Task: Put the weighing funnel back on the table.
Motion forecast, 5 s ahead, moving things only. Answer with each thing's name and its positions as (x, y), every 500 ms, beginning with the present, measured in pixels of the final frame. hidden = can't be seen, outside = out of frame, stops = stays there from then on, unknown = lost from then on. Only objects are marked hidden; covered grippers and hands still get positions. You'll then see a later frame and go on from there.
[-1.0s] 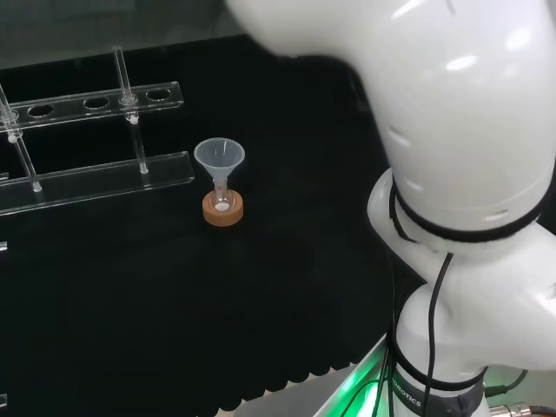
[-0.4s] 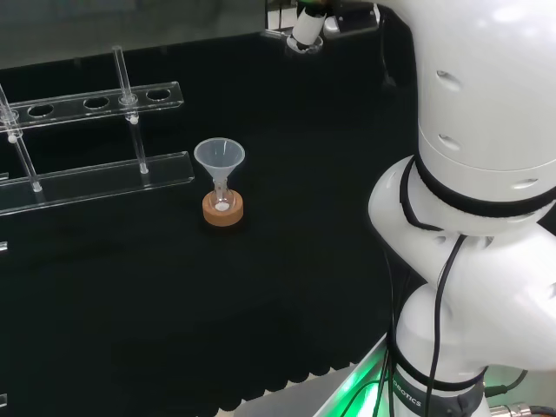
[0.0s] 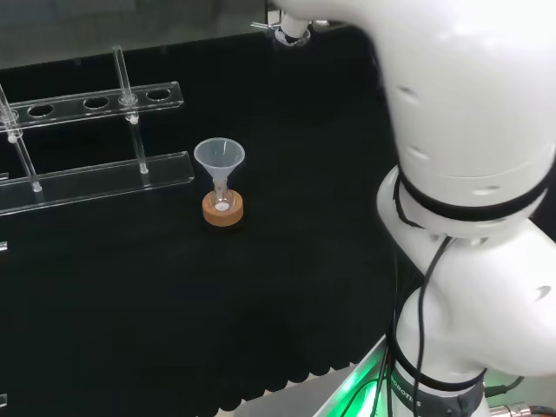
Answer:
glass weighing funnel: (285, 34) hidden (295, 99) (284, 116) (273, 131) hidden hidden hidden hidden (268, 159) (274, 160)
robot's hand: (292, 39) (319, 55) (301, 102) (290, 118) (277, 135) (270, 147) (267, 153) (268, 155) (268, 160) (271, 161) (269, 152)

